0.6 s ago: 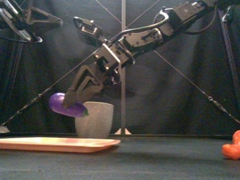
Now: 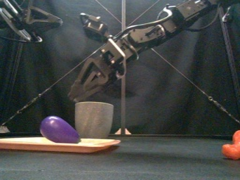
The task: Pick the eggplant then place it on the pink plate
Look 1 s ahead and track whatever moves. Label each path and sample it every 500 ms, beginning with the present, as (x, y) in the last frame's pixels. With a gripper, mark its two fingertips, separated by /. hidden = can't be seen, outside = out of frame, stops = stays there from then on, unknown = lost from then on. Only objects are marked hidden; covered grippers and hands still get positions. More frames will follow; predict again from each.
purple eggplant: (59, 130) (56, 132) (38, 133)
right gripper: (70, 98)/(75, 101) (126, 45)/(126, 53) (178, 19)/(172, 29)

